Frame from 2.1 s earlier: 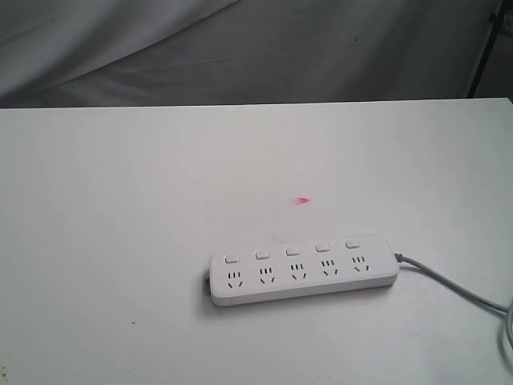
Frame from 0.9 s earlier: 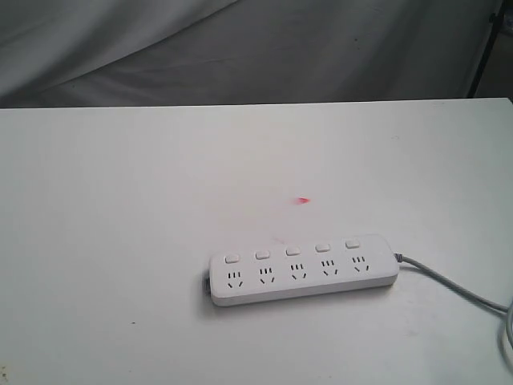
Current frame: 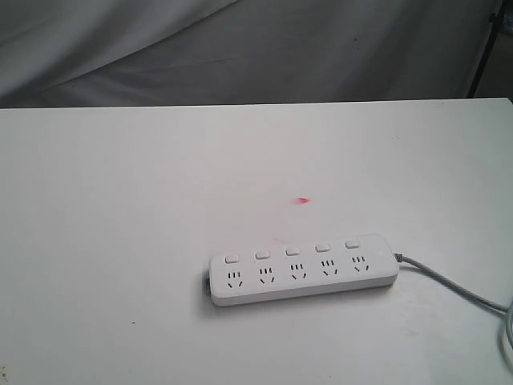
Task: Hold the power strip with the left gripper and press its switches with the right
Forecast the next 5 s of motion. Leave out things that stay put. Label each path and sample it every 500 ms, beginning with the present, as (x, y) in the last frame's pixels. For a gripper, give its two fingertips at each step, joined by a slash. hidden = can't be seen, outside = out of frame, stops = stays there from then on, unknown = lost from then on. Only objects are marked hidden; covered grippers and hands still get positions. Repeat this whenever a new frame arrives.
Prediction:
left gripper: outside outside outside outside outside (18, 134)/(22, 142) (22, 129)/(27, 136) (42, 145)/(45, 152) (87, 190)/(87, 200) (139, 214)/(139, 246) (184, 203)/(190, 269)

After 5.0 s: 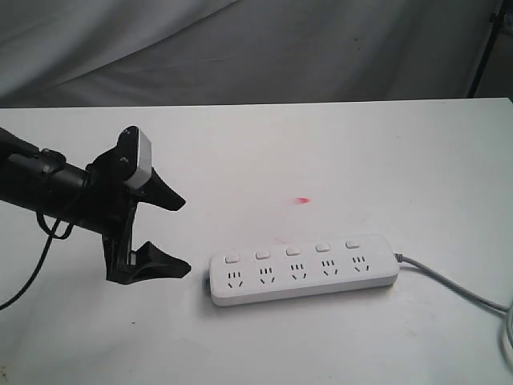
left gripper: (184, 203)/(190, 269) (200, 219)/(209, 282) (217, 236)/(226, 299) (235, 249)/(240, 317) (235, 249)/(240, 315) (233, 250)/(239, 309) (232, 251)/(238, 302) stops

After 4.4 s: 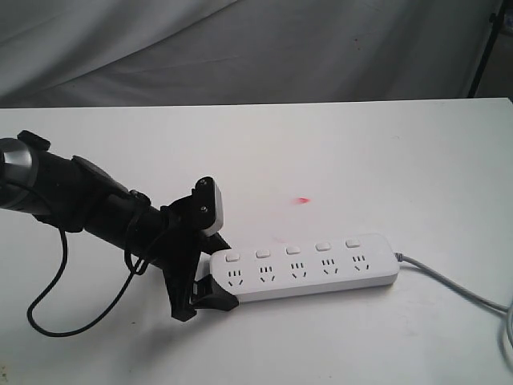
right gripper: outside outside outside outside outside outside (436, 40)/(436, 48) (327, 86)/(323, 101) (278, 126)/(272, 163) (246, 162)/(243, 201) (232, 182)/(231, 223)

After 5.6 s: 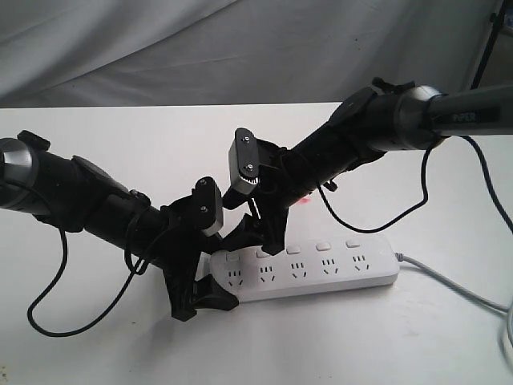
right gripper: (224, 202)/(222, 245) (224, 204)/(222, 246) (224, 211)/(223, 254) (221, 214)/(221, 257) (220, 212)/(219, 255) (222, 209)/(220, 252) (223, 210)/(223, 253) (224, 207)/(225, 250) (234, 199)/(236, 242) (246, 194)/(248, 237) (248, 203)/(251, 245)

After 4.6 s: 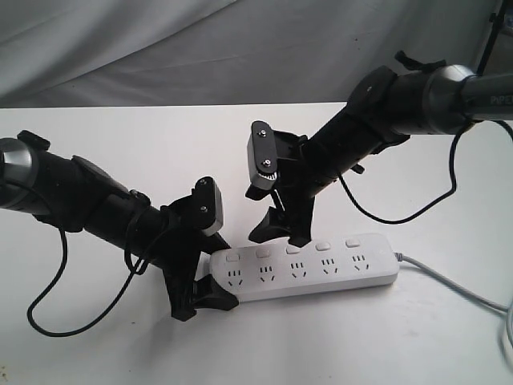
right gripper: (246, 195)/(249, 238) (248, 205)/(251, 247) (249, 207)/(251, 248) (250, 206)/(252, 248) (250, 203)/(255, 245) (268, 196)/(273, 237) (283, 192)/(287, 232) (281, 199)/(285, 239) (280, 201)/(283, 240) (279, 203)/(282, 241) (282, 208)/(286, 246)

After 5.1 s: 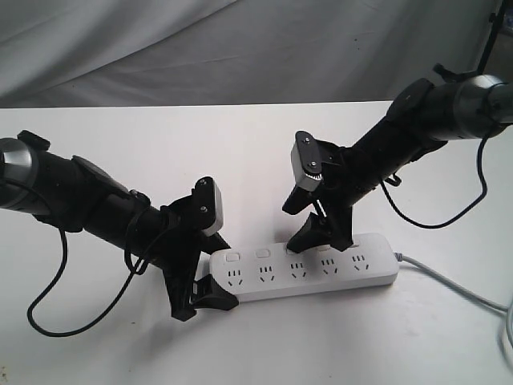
right gripper: (283, 209)/(288, 247) (285, 205)/(289, 243) (292, 202)/(298, 240) (301, 199)/(307, 237) (307, 198)/(312, 236) (306, 204)/(312, 242) (307, 204)/(311, 241) (305, 196)/(310, 234) (315, 190)/(320, 228) (336, 188)/(340, 225) (336, 197)/(341, 233)

